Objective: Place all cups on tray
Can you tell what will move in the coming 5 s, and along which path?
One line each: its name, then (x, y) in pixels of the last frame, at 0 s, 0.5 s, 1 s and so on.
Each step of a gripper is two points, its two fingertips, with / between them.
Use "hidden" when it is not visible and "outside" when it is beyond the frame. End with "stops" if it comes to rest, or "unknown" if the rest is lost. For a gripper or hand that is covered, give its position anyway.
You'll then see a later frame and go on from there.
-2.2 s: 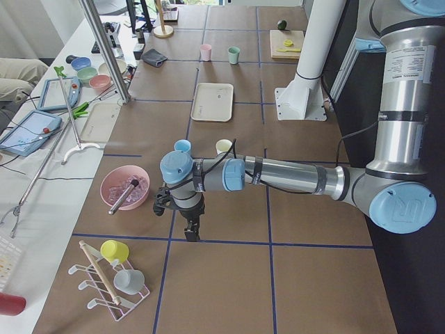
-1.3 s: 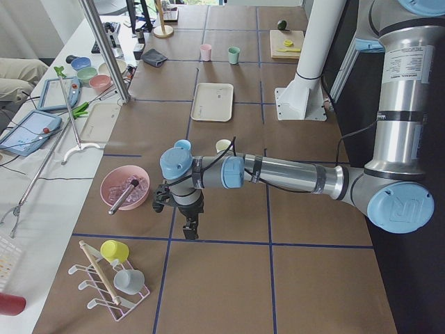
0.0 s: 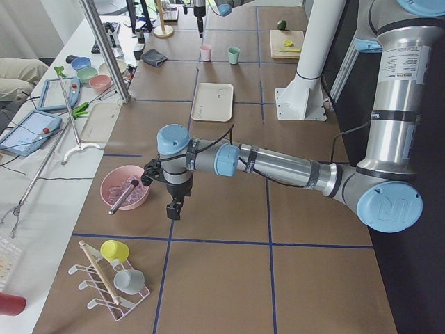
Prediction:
pink cup: (206, 52) (206, 52) (205, 52) (204, 53) (202, 55) (203, 66) (204, 76) (204, 83) stops
robot's left gripper: (177, 218)/(187, 196) (177, 218)/(187, 196) (177, 218)/(187, 196) (177, 217)/(187, 196) (177, 217)/(187, 196) (177, 217)/(188, 196) (177, 217)/(188, 196) (178, 218)/(188, 197) (177, 215)/(187, 195) (180, 198)/(187, 178) (202, 171)/(204, 154)
robot's right gripper: (204, 38)/(203, 32) (205, 46)/(204, 39) (208, 52)/(207, 45) (208, 52)/(207, 50) (203, 55)/(203, 54) (206, 72)/(206, 72) (208, 80)/(208, 79) (208, 82)/(210, 80) (202, 74)/(206, 67) (201, 53)/(202, 47) (208, 34)/(206, 29)

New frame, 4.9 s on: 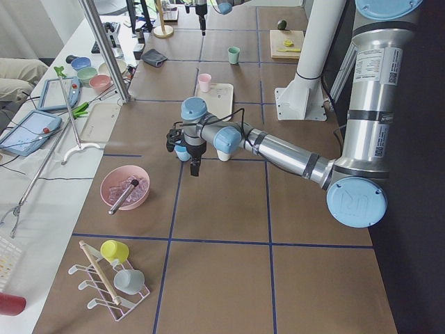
cream cup: (224, 150) (224, 150) (224, 150) (224, 149) (224, 145) (223, 133) (221, 115) (222, 108) stops
robot's left gripper: (195, 176)/(198, 158) (216, 161)/(215, 146) (227, 158)/(225, 144) (229, 160)/(227, 148) (229, 156)/(228, 153) (225, 138)/(225, 137) (225, 114)/(224, 113) (225, 112)/(225, 111) (228, 112)/(226, 109) (229, 116)/(224, 104) (227, 127)/(225, 114)
robot's right gripper: (206, 38)/(204, 32) (212, 31)/(209, 26) (212, 31)/(209, 25) (212, 31)/(209, 25) (212, 31)/(209, 25) (212, 31)/(209, 25) (212, 31)/(209, 25) (212, 31)/(209, 25) (212, 30)/(209, 24) (213, 30)/(211, 24) (223, 36)/(223, 31)

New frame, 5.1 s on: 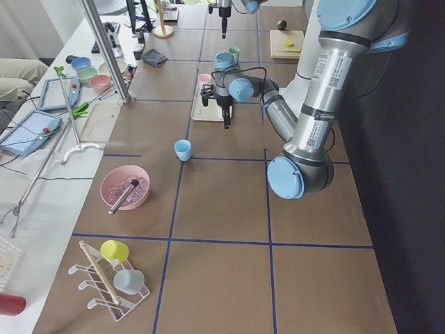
robot's left gripper: (227, 128)/(225, 115) (227, 129)/(225, 116) (227, 129)/(225, 116) (227, 129)/(225, 116) (227, 129)/(225, 116) (227, 129)/(225, 116) (227, 129)/(225, 116) (227, 129)/(225, 116) (226, 129)/(224, 116) (216, 133)/(216, 120) (200, 146)/(202, 131)
robot's right gripper: (226, 40)/(226, 34) (234, 49)/(234, 43) (238, 54)/(238, 47) (237, 55)/(237, 54) (232, 60)/(232, 60) (230, 72)/(230, 72) (229, 79)/(229, 78) (225, 80)/(228, 75) (219, 67)/(222, 59) (216, 45)/(217, 39) (219, 24)/(217, 19)

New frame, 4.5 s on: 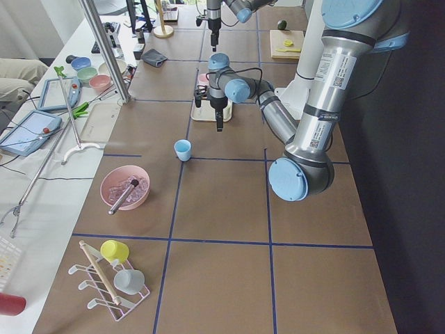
light blue cup: (183, 150) (183, 150) (183, 150) (183, 150) (183, 150) (183, 149) (182, 148) (182, 146) (189, 132) (195, 119) (200, 109)
robot's left gripper: (217, 133)/(216, 119) (202, 144)/(203, 130) (187, 155)/(189, 140) (175, 162)/(176, 147) (181, 161)/(181, 146) (186, 163)/(185, 149) (185, 157)/(185, 153) (184, 142)/(184, 142) (193, 120)/(193, 120) (201, 112)/(201, 111) (205, 115)/(202, 107)
robot's right gripper: (216, 48)/(217, 41) (218, 26)/(217, 20) (224, 13)/(221, 7) stops

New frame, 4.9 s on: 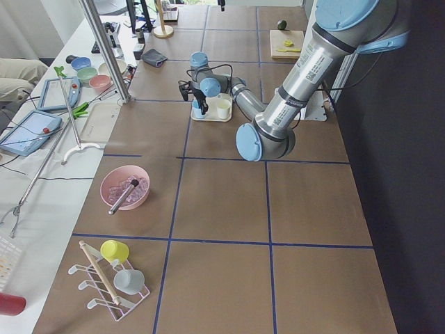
robot's left gripper: (205, 114)/(202, 108) (205, 121)/(201, 109) (199, 140)/(200, 126) (185, 185)/(192, 166) (192, 222)/(199, 200) (201, 236)/(206, 213) (206, 242)/(210, 218) (208, 243)/(212, 219) (207, 241)/(211, 217) stops
robot's right gripper: (225, 13)/(222, 7) (225, 13)/(222, 7) (226, 13)/(223, 7) (225, 10)/(223, 5) (226, 10)/(224, 4) (227, 11)/(225, 5) (228, 11)/(225, 5) (228, 11)/(225, 5) (230, 10)/(228, 4) (235, 5)/outside (236, 4)/outside

